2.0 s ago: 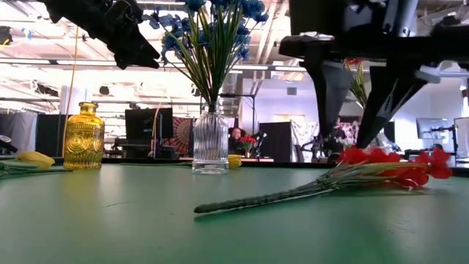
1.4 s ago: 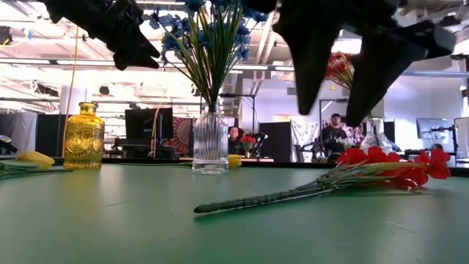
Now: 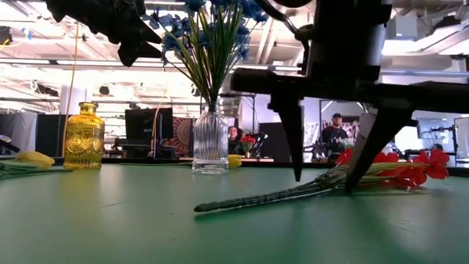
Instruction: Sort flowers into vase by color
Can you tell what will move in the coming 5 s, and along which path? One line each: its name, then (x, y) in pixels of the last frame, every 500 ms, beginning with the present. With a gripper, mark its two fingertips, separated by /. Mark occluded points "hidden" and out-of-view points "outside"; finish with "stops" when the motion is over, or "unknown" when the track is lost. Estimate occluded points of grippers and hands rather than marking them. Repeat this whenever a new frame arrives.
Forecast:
red flower bunch: (363, 177) (333, 118) (303, 59) (329, 44) (354, 29) (380, 15) (397, 28) (405, 28) (401, 26) (398, 25) (395, 24)
robot's left gripper: (162, 54)/(160, 42) (163, 53)/(161, 41) (163, 53)/(161, 41) (163, 54)/(162, 42) (162, 58)/(163, 47) (161, 61)/(163, 52) (165, 56)/(167, 47) (165, 56)/(167, 47) (166, 54)/(168, 45) stops
robot's right gripper: (301, 178)/(347, 187) (328, 177)/(333, 178) (310, 57)/(313, 58) (326, 3)/(327, 4) (358, 5)/(360, 6) (377, 20)/(378, 21) (395, 49)/(397, 50) (404, 49)/(405, 50) (398, 48)/(400, 48) (395, 59)/(397, 59) (393, 52)/(394, 52)

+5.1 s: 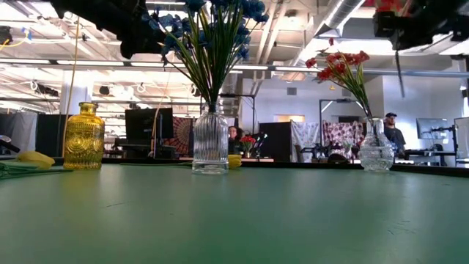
red flower bunch: (394, 23) (394, 28) (393, 32) (391, 38) (383, 49) (378, 59) (377, 61) (382, 68) (387, 74) (391, 81) (392, 85)
robot's left gripper: (167, 51)/(170, 43) (167, 53)/(170, 45) (168, 53)/(170, 45) (167, 54)/(170, 45) (167, 54)/(170, 45) (166, 56)/(169, 48) (166, 56)/(169, 48) (166, 56)/(169, 48) (163, 60)/(165, 49) (149, 70)/(150, 56) (116, 71)/(117, 53)
robot's right gripper: (394, 47)/(396, 48) (382, 55)/(383, 55) (376, 54)/(377, 55) (380, 62)/(381, 62) (375, 75)/(376, 75) (374, 82)/(376, 83) (369, 83)/(372, 84) (367, 83)/(376, 83) (377, 85)/(391, 88) (372, 93)/(383, 103) (384, 93)/(393, 106)

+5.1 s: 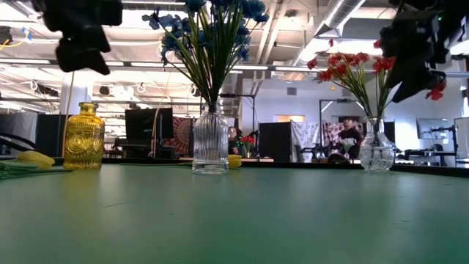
red flower bunch: (13, 170) (13, 170) (13, 170) (14, 170) (16, 171) (20, 171) (20, 172) (20, 172) (17, 143) (13, 99) hidden
robot's left gripper: (108, 72)/(107, 52) (38, 97)/(38, 75) outside outside outside (38, 90)/(38, 90) (31, 121)/(35, 112) (16, 170)/(28, 163) (3, 161)/(5, 159) (91, 23)/(92, 20) outside
robot's right gripper: (386, 88)/(394, 102) (393, 88)/(396, 103) (406, 94)/(403, 107) (414, 91)/(408, 104) (411, 91)/(406, 104) (407, 62)/(395, 82) (413, 40)/(395, 64) (413, 52)/(395, 74) (401, 43)/(379, 65) outside outside

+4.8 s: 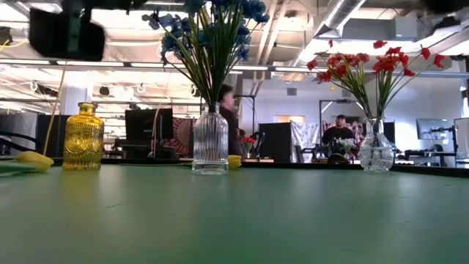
red flower bunch: hidden (110, 2) (79, 6) hidden hidden (344, 8) (356, 6) (354, 22) (352, 39) (352, 51) (348, 61)
robot's right gripper: outside outside (212, 24)/outside (212, 16)/(210, 12) (294, 52)/(291, 51) (359, 16)/(358, 16) (354, 24)/(354, 24) (354, 57)/(354, 57) (360, 71)/(360, 71) (363, 81)/(364, 81) (358, 87)/(359, 87)

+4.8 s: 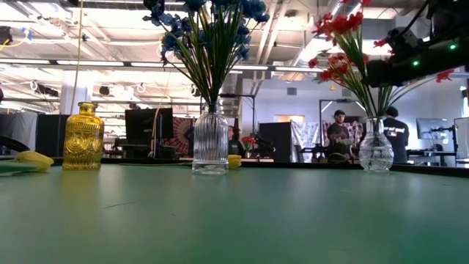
red flower bunch: (351, 54) (344, 72) (348, 76) (351, 80) (350, 81) (349, 81) (350, 84) (353, 88) stops
robot's left gripper: outside outside outside outside outside outside outside outside outside (171, 9)/outside (151, 40)/(142, 27)
robot's right gripper: (361, 82)/(362, 82) (357, 97)/(358, 96) (358, 99)/(359, 98) (361, 106)/(362, 106) (361, 107)/(363, 107) (360, 107)/(363, 107) (358, 107)/(365, 106) (359, 108)/(367, 106) (358, 94)/(362, 94) (372, 85)/(360, 92) (468, 83)/(428, 95)

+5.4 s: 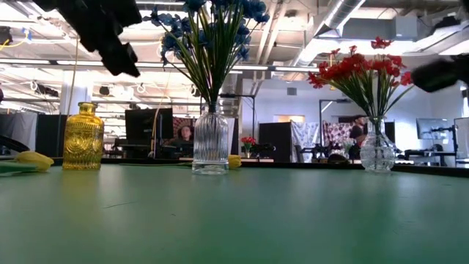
robot's left gripper: (137, 73)/(131, 64) (138, 73)/(132, 65) (139, 73)/(132, 66) (139, 66)/(131, 57) outside outside outside outside outside outside outside
robot's right gripper: outside outside outside (368, 37)/(366, 37) outside outside outside outside outside outside outside

